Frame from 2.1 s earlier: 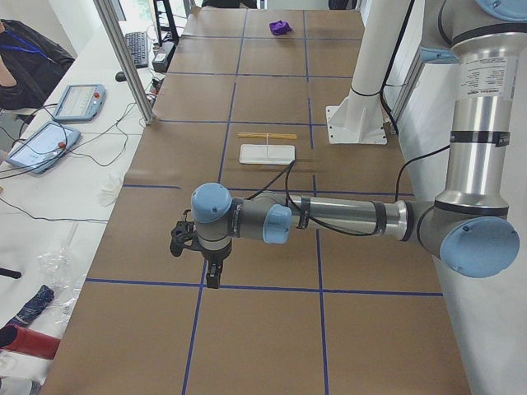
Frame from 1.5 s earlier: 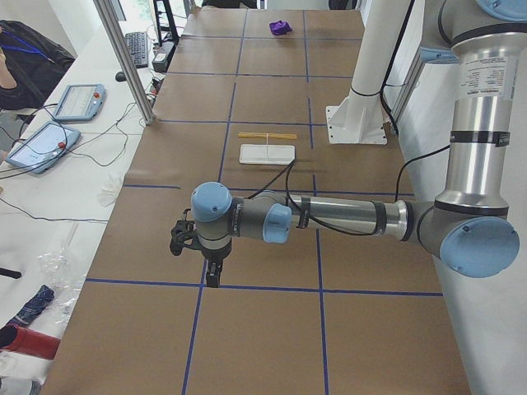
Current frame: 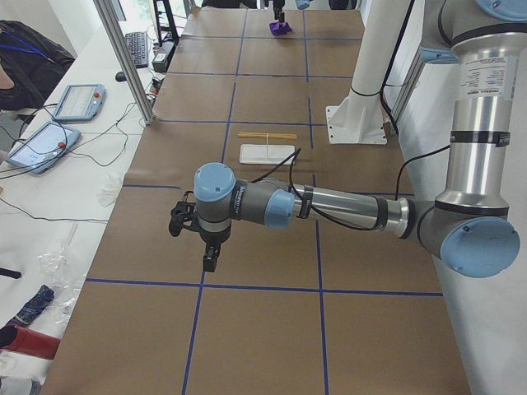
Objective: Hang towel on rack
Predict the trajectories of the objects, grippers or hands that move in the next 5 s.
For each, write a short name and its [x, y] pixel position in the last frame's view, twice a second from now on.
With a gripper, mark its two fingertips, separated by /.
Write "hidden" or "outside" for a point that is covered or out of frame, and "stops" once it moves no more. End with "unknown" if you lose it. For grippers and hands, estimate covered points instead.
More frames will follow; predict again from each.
purple towel: [280, 28] [280, 28] [280, 28] [279, 29] [274, 30] [248, 29] [223, 28] [216, 33] [221, 38] [227, 40] [231, 42]
robot's left gripper: [212, 267]/[219, 239] [211, 265]/[219, 237] [211, 263]/[218, 235] [211, 263]/[218, 235] [209, 259]/[218, 231] [196, 243]/[208, 217] [176, 190]/[190, 167] [182, 143]/[188, 118] [199, 113]/[194, 87] [224, 90]/[214, 67] [239, 77]/[226, 57]
robot's right gripper: [280, 30]/[276, 23] [282, 31]/[278, 23] [283, 34]/[279, 27] [283, 35]/[280, 31] [275, 30]/[275, 29] [250, 15]/[250, 14] [222, 15]/[222, 14] [217, 25]/[217, 24] [222, 25]/[222, 26] [233, 34]/[233, 35] [234, 32]/[234, 34]

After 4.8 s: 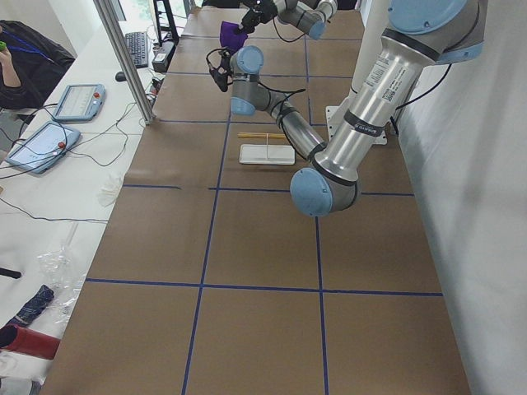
robot's left gripper: [235, 81]/[223, 60] [244, 73]/[231, 54] [244, 72]/[230, 54] [242, 69]/[228, 51] [242, 68]/[228, 50] [241, 67]/[228, 50] [241, 65]/[229, 50] [237, 59]/[234, 55] stops
robot's right gripper: [234, 33]/[234, 34] [234, 31]/[234, 32] [235, 29]/[235, 30] [237, 30]/[237, 32] [238, 31]/[238, 33] [240, 30]/[239, 32] [241, 31]/[241, 32] [242, 30]/[241, 32] [242, 30]/[241, 31] [243, 25]/[243, 29] [247, 17]/[246, 32]

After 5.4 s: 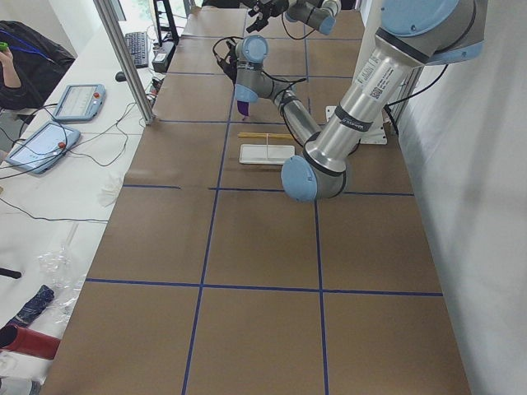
purple towel: [242, 89] [248, 86] [248, 81] [254, 85] [265, 98] [264, 113] [263, 127] [261, 135] [260, 141] stops
robot's left gripper: [235, 56]/[234, 55] [245, 44]/[245, 44] [244, 38]/[244, 37] [252, 53]/[251, 53] [265, 65]/[265, 65] [265, 83]/[265, 82] [264, 109]/[264, 108] [261, 137]/[261, 136] [256, 159]/[256, 158] [258, 166]/[254, 158] [261, 170]/[258, 158]
robot's right gripper: [249, 15]/[247, 31] [250, 17]/[248, 30] [239, 21]/[238, 27] [236, 30]/[236, 26] [240, 27]/[238, 18] [241, 23]/[238, 13] [243, 20]/[239, 10] [244, 19]/[240, 9] [245, 20]/[241, 10] [246, 20]/[243, 10] [256, 20]/[251, 11]

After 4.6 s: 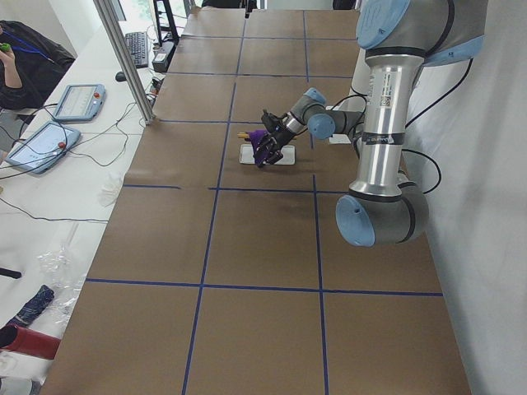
robot's left gripper: [258, 166]/[254, 158] [261, 171]/[258, 159] [246, 177]/[248, 168] [219, 183]/[227, 171] [203, 211]/[215, 193] [202, 266]/[212, 240] [216, 280]/[222, 252] [224, 282]/[228, 253] [227, 281]/[232, 252] [217, 288]/[222, 258] [221, 294]/[224, 262]
robot's right gripper: [247, 20]/[243, 11] [257, 20]/[252, 10] [261, 14]/[257, 6] [262, 11]/[258, 4] [259, 9]/[257, 3] stops

